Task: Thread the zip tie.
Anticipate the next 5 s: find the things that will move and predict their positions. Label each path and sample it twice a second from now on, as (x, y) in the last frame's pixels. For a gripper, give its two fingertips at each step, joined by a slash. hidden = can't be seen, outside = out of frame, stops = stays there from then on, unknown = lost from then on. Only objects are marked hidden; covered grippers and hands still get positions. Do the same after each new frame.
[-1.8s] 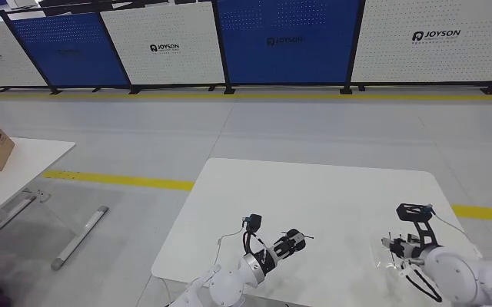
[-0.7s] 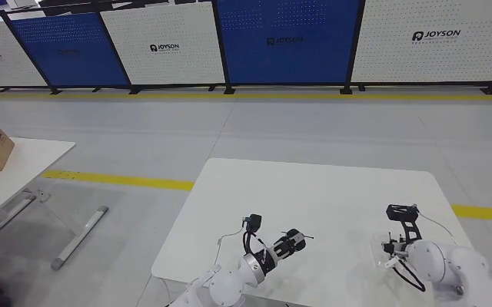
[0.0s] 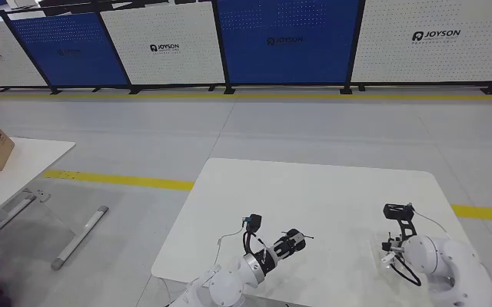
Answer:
black zip tie: (391, 249) (391, 249) (391, 246) (400, 236) (402, 236) (409, 233) (407, 233) (403, 236) (398, 238) stops
robot's right gripper: (381, 246)/(397, 248) (383, 247)/(394, 248) (389, 245)/(390, 245) (399, 234)/(400, 234) (399, 230)/(399, 230) (410, 228)/(411, 229) (405, 227)/(405, 227) (400, 233)/(400, 233) (404, 231)/(404, 231) (398, 233)/(399, 233) (398, 233)/(399, 233)

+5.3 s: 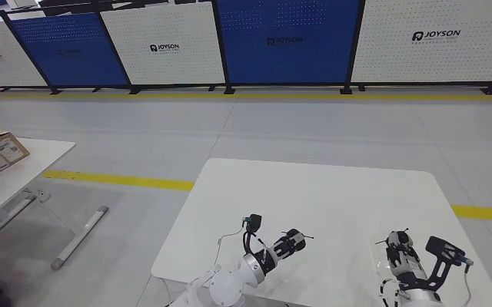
black zip tie: (392, 237) (384, 241) (379, 243) (374, 245) (364, 251) (375, 248) (365, 253) (358, 250) (355, 249) (356, 249) (346, 245)
cardboard box: (8, 151) (8, 151) (8, 151) (8, 151) (8, 151) (5, 154) (3, 157) (1, 159) (1, 159) (2, 156) (2, 155)
robot's left gripper: (304, 233)/(304, 232) (304, 233)/(304, 232) (313, 240)/(313, 240) stops
robot's right gripper: (392, 231)/(392, 232) (382, 236)/(383, 236) (382, 236)/(383, 236) (373, 235)/(374, 235) (362, 245)/(362, 245) (372, 241)/(373, 241) (362, 245)/(362, 245) (357, 244)/(357, 244) (353, 242)/(353, 243) (354, 242)/(354, 242) (344, 238)/(344, 238)

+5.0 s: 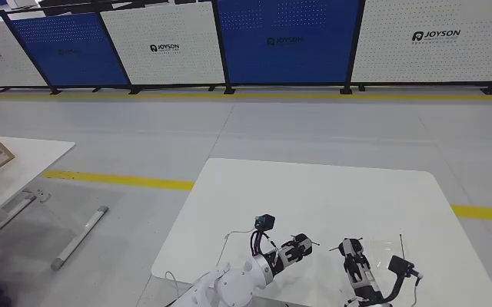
black zip tie: (346, 245) (346, 244) (344, 244) (340, 242) (339, 241) (338, 240) (337, 239) stops
robot's right gripper: (344, 238)/(344, 238) (345, 237)/(345, 237) (340, 237)/(340, 237) (338, 235)/(339, 235) (335, 235)/(335, 235) (337, 234)/(337, 234) (335, 233)/(335, 233) (335, 232)/(335, 232) (330, 233)/(330, 233) (337, 232)/(337, 232) (334, 232)/(334, 233)

